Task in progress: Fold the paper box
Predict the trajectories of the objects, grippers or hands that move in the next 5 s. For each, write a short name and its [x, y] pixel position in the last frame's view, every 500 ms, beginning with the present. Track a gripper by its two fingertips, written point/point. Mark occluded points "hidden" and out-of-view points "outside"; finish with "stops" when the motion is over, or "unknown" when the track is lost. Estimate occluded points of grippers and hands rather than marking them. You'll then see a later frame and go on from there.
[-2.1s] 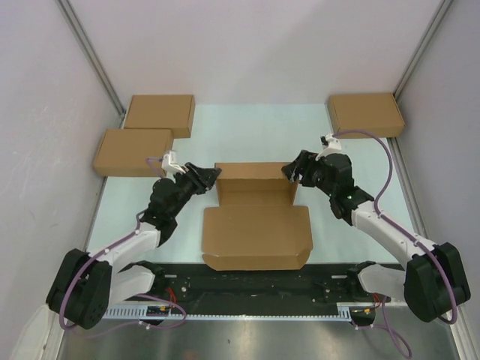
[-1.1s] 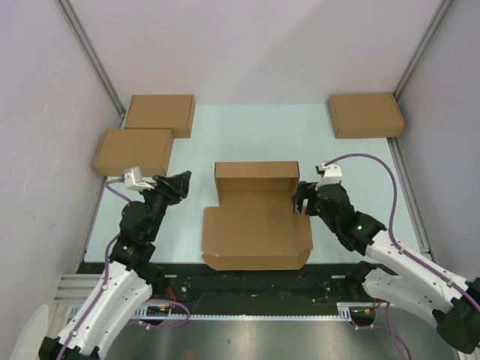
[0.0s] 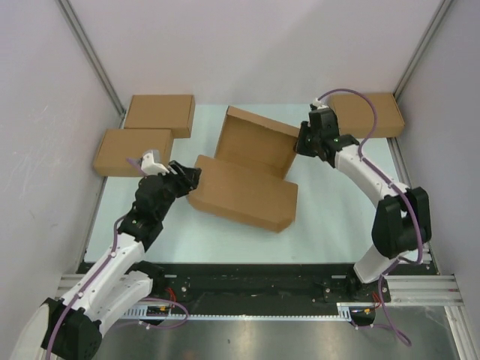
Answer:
brown cardboard box: [249, 171] [243, 177] [241, 178] [241, 178] [240, 178] [249, 147] [273, 133] [281, 160] [267, 176] stops
robot's left gripper: [187, 174]/[198, 169] [180, 156]/[192, 151] [171, 162]/[184, 157] [169, 168]/[182, 163] [168, 171]/[181, 165] [168, 170]/[182, 165] [167, 154]/[180, 149] [177, 162]/[189, 157] [179, 167]/[191, 162] [178, 167]/[192, 163] [174, 173]/[188, 167]
robot's right gripper: [294, 148]/[299, 149] [294, 162]/[313, 163] [249, 149]/[267, 134] [238, 153]/[245, 138] [255, 131]/[256, 130] [271, 117]/[272, 117] [319, 163]/[319, 163] [288, 185]/[289, 186] [278, 193]/[287, 201] [284, 184]/[299, 183] [342, 164]/[363, 170]

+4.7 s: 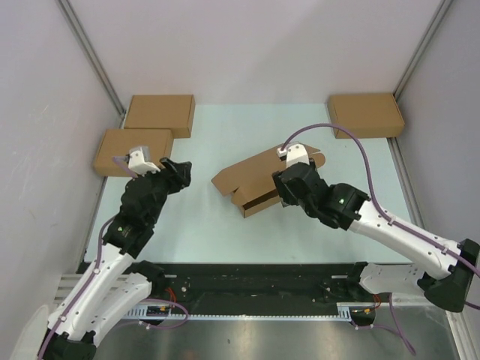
brown cardboard box: [266, 178] [266, 178] [266, 178] [265, 178] [261, 184] [255, 194] [248, 201] [243, 190] [242, 186] [244, 176] [245, 169]
robot's left gripper: [174, 167]/[189, 162] [178, 185]/[191, 179] [187, 207]/[190, 202] [211, 212]/[213, 207] [217, 203]/[220, 198] [206, 204]/[211, 198] [196, 205]/[203, 198] [199, 186]/[207, 180] [210, 181]/[220, 175] [213, 184]/[223, 179] [213, 185]/[224, 180]
robot's right gripper: [285, 188]/[304, 180] [349, 167]/[365, 177] [325, 168]/[329, 175] [312, 168]/[314, 171] [297, 187]/[299, 189] [296, 208]/[300, 211] [292, 199]/[299, 201] [294, 166]/[305, 169] [292, 162]/[308, 162] [290, 143]/[305, 141] [281, 136]/[291, 133]

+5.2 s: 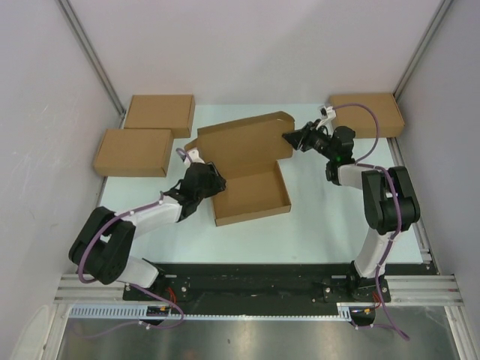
brown cardboard box: [245, 167] [236, 155] [236, 159] [236, 161] [236, 162] [236, 162] [241, 163] [246, 169] [245, 174] [245, 181] [243, 188]
robot's left gripper: [213, 184]/[223, 180] [210, 177]/[221, 173] [178, 156]/[194, 148] [171, 147]/[185, 141] [183, 137]/[194, 135] [188, 136]/[191, 136] [199, 138]/[199, 138] [205, 148]/[205, 148] [207, 151]/[207, 151] [208, 161]/[208, 161] [210, 172]/[210, 172]
robot's right gripper: [284, 134]/[288, 132] [282, 137]/[282, 137] [281, 140]/[281, 140] [283, 144]/[283, 144] [282, 144]/[282, 144] [282, 144]/[282, 144] [283, 145]/[283, 145] [285, 148]/[285, 148] [284, 155]/[284, 155] [284, 163]/[284, 163] [282, 171]/[282, 171]

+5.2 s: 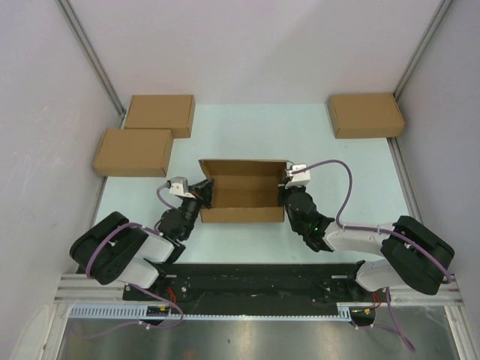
brown cardboard box: [243, 191] [242, 197] [242, 198] [243, 199] [243, 199] [243, 199] [244, 203] [244, 203] [245, 203] [248, 203] [251, 203]
robot's left gripper: [213, 179]/[213, 179] [214, 188]/[214, 188] [215, 193]/[215, 193] [215, 189]/[216, 189] [211, 198]/[212, 199] [186, 203]/[188, 203] [185, 198]/[191, 196] [189, 193]/[199, 191] [182, 197]/[198, 194] [179, 206]/[198, 199] [204, 189]/[222, 182]
robot's right gripper: [281, 179]/[281, 179] [275, 192]/[281, 191] [276, 198]/[288, 194] [280, 189]/[292, 184] [261, 156]/[269, 153] [252, 180]/[257, 177] [257, 202]/[261, 199] [258, 204]/[264, 201] [259, 199]/[268, 195] [292, 178]/[306, 179] [282, 188]/[292, 194]

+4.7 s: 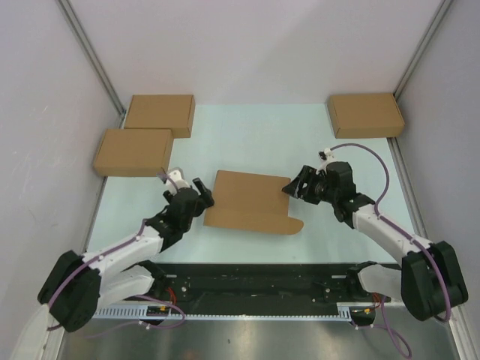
brown cardboard box: [250, 202] [251, 203] [251, 203] [251, 203] [251, 199] [251, 184] stops
robot's left gripper: [191, 198]/[209, 191] [211, 177]/[228, 171] [178, 178]/[196, 171] [183, 210]/[197, 200] [193, 217]/[202, 207] [203, 193]/[212, 183] [181, 179]/[191, 168] [198, 170]/[209, 163] [216, 175]/[228, 170] [215, 175]/[227, 169] [201, 172]/[218, 165]
robot's right gripper: [283, 189]/[295, 192] [285, 180]/[295, 186] [265, 174]/[279, 171] [308, 190]/[323, 195] [295, 215]/[303, 222] [288, 188]/[294, 196] [310, 167]/[319, 175] [277, 168]/[287, 171] [264, 174]/[272, 176] [265, 174]/[273, 176] [285, 170]/[300, 173]

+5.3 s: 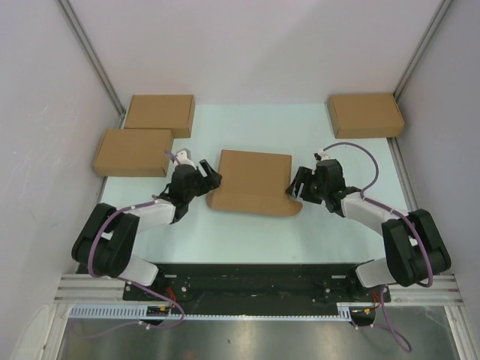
brown cardboard box: [253, 183] [252, 183] [252, 183] [252, 183] [252, 183] [252, 183] [252, 182] [249, 182] [246, 182] [245, 178] [245, 174]
robot's left gripper: [204, 183]/[220, 176] [212, 183]/[226, 177] [173, 160]/[188, 151] [155, 185]/[170, 174] [160, 189]/[175, 177] [162, 189]/[177, 178] [162, 190]/[177, 178] [148, 175]/[163, 161] [144, 163]/[159, 149] [156, 165]/[170, 151] [175, 158]/[188, 146]
robot's right gripper: [287, 190]/[301, 194] [285, 187]/[299, 190] [263, 194]/[280, 184] [262, 233]/[262, 225] [265, 222]/[266, 213] [264, 206]/[264, 202] [262, 202]/[262, 202] [259, 187]/[259, 187] [267, 174]/[267, 174] [276, 180]/[276, 180] [271, 172]/[271, 172]

